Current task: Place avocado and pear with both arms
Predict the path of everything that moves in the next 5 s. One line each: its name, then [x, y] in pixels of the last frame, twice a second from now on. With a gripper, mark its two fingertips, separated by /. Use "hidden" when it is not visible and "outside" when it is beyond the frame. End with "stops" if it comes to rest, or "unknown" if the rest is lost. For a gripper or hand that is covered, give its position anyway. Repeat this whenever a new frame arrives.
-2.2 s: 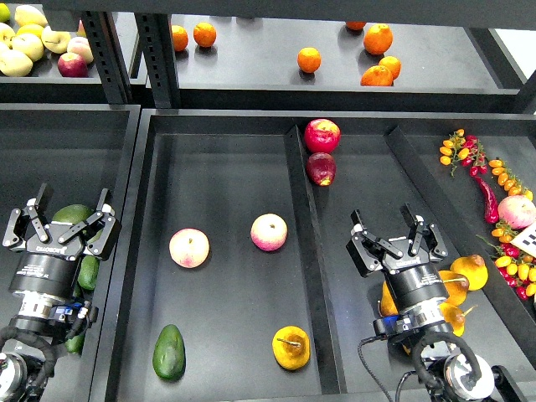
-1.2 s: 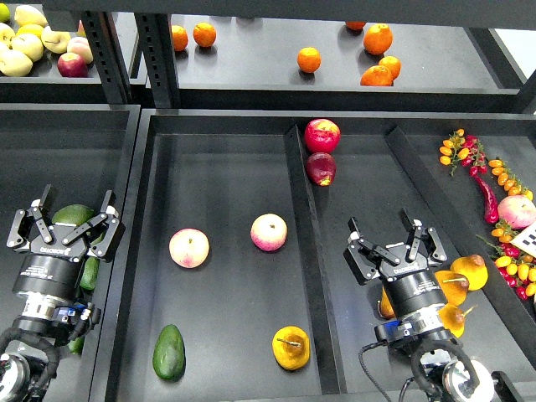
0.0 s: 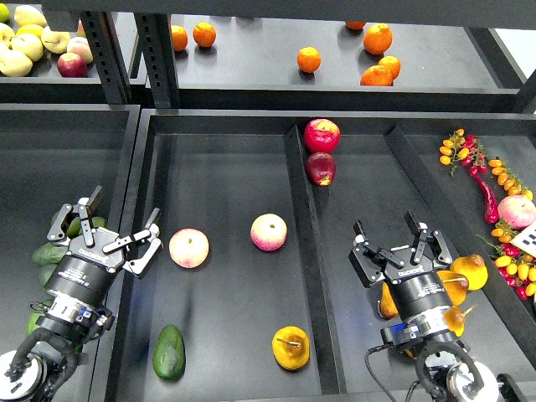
robot's left gripper: [124, 188]/[172, 217] [127, 165]/[162, 211] [159, 196]/[170, 249] [179, 230]/[160, 275] [183, 277]/[144, 303] [201, 321]/[156, 330] [192, 352]/[146, 352] [197, 350]/[151, 346] [192, 353]/[147, 346] [184, 360]/[142, 353] [181, 356]/[151, 350]
robot's right gripper: [409, 221]/[363, 227] [417, 223]/[371, 228] [417, 227]/[372, 230] [419, 235]/[375, 237] [420, 228]/[376, 230] [424, 219]/[381, 220] [427, 217]/[384, 218] [427, 216]/[384, 216] [429, 216]/[385, 216] stops

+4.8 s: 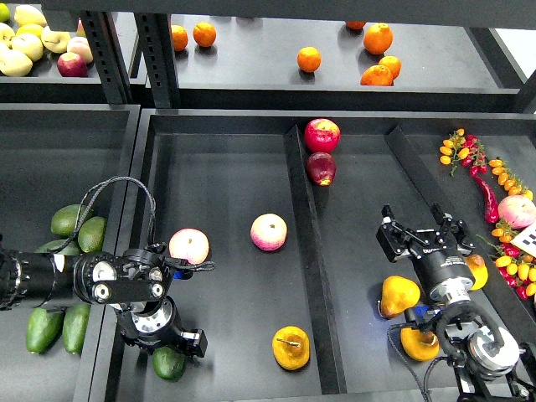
dark green avocado: [169, 353] [170, 354] [195, 316] [132, 230] [60, 225] [33, 277] [40, 304] [30, 305] [2, 320] hidden hidden
green avocado: [44, 327] [44, 327] [44, 327] [44, 327] [44, 327] [44, 327] [45, 339] [41, 364] stops
robot's left gripper: [181, 357]/[145, 351] [174, 345]/[161, 343] [196, 306]/[188, 306] [174, 218]/[166, 220] [57, 212]/[48, 216] [27, 276]/[15, 282] [45, 298]/[16, 311] [55, 293]/[14, 311] [92, 208]/[63, 240] [130, 168]/[137, 212] [156, 143]/[192, 178]
robot's right gripper: [430, 214]/[386, 214] [433, 213]/[389, 213] [433, 212]/[389, 213] [435, 210]/[390, 211] [434, 210]/[390, 210] [425, 198]/[381, 200] [425, 197]/[381, 199] [425, 197]/[381, 199] [425, 202]/[381, 204] [410, 213]/[367, 217] [391, 226]/[352, 252]

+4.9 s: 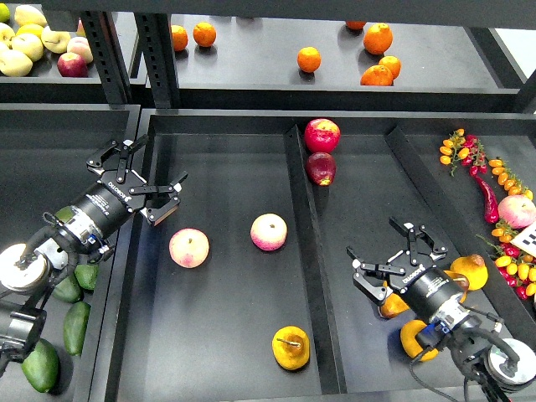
yellow pear: [291, 348] [291, 348] [291, 348] [291, 348] [291, 348] [291, 348] [291, 348] [291, 348] [288, 346] [315, 313] [342, 280]
robot's left gripper: [155, 147]/[187, 183] [141, 163]/[182, 193] [133, 186]/[174, 215] [135, 189]/[177, 219] [136, 185]/[178, 216] [137, 188]/[179, 219] [136, 187]/[178, 218] [133, 186]/[175, 217] stops
robot's right gripper: [394, 222]/[354, 243] [369, 239]/[342, 282] [358, 253]/[349, 305] [349, 297]/[357, 348] [325, 310]/[335, 358] [307, 314]/[314, 358] [299, 319]/[305, 360] [297, 323]/[301, 357] [296, 331]/[298, 351] [295, 331]/[296, 339] [286, 271]/[285, 279]

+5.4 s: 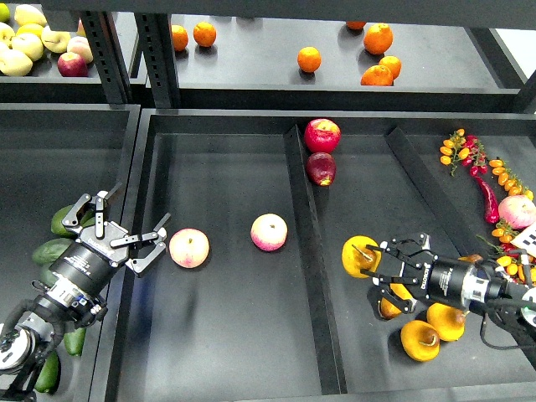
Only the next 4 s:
yellow pear: [361, 256] [369, 300] [369, 325] [368, 335] stops
robot's right gripper: [358, 234]/[355, 242] [380, 296]/[378, 305] [379, 320]/[376, 334] [382, 319]/[379, 351] [390, 293]/[387, 338] [415, 191]/[396, 236] [364, 150]/[327, 181] [396, 182]/[352, 199] [368, 229]/[326, 248]

